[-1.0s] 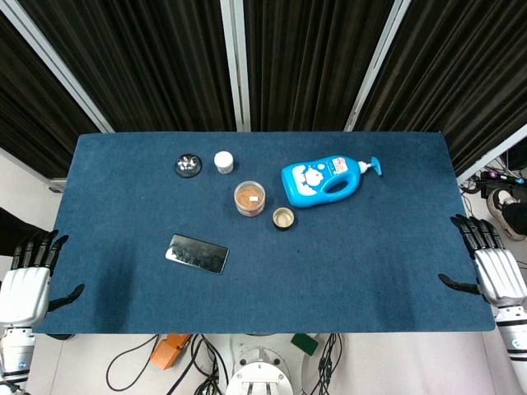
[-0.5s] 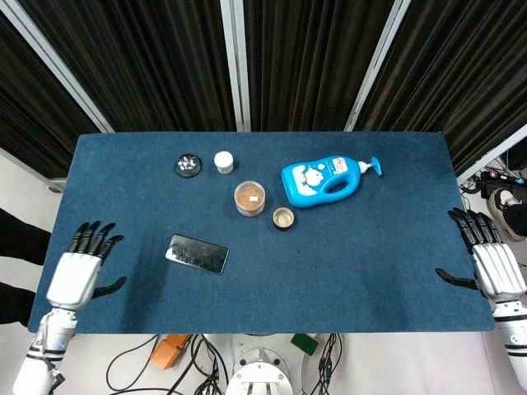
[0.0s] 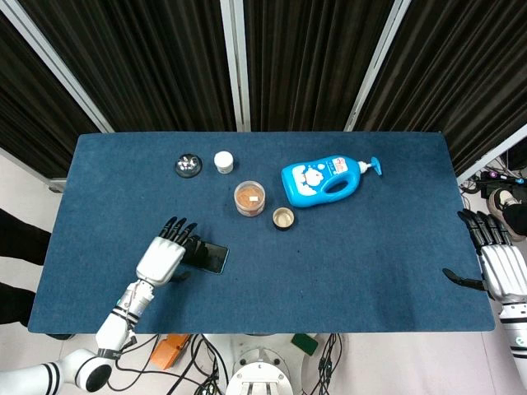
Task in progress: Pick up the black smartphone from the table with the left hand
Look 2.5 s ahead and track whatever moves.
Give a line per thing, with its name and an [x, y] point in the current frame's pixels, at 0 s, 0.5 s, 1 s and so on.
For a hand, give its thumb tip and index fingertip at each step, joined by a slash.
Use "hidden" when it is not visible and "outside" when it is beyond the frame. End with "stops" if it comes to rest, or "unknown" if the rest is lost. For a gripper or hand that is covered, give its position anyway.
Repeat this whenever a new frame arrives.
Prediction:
left robot hand: [189, 273]/[199, 237] [194, 272]/[201, 235] [196, 268]/[200, 234] [195, 266]/[203, 234] [192, 265]/[198, 236] [198, 259]/[208, 232]

